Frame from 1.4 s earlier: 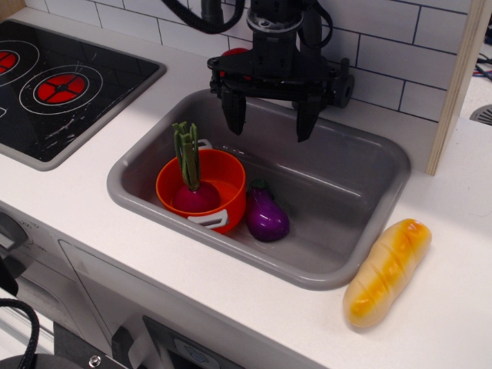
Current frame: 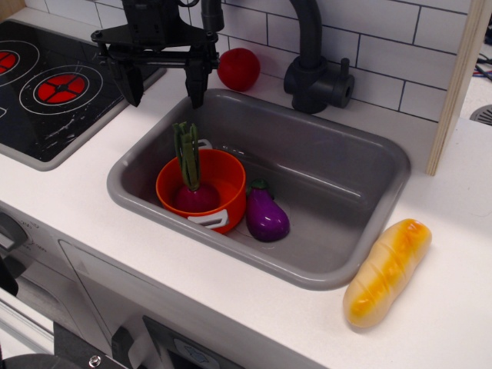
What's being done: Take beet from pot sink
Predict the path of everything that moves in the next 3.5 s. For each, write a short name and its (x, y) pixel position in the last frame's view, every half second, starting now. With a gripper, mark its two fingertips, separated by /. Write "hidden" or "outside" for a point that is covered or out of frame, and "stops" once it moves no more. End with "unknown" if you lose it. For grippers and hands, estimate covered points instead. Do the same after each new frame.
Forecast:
purple beet with green stalks: (193, 175) (193, 175) (193, 175) (198, 148) (202, 121) (289, 143) (315, 173) (325, 190)
black robot gripper: (135, 105)/(198, 107) (151, 136)/(208, 138) (168, 166)/(218, 168) (178, 135)/(211, 136) (188, 105)/(204, 104) (277, 128)/(293, 127) (307, 163)/(323, 161) (306, 179)/(354, 176)

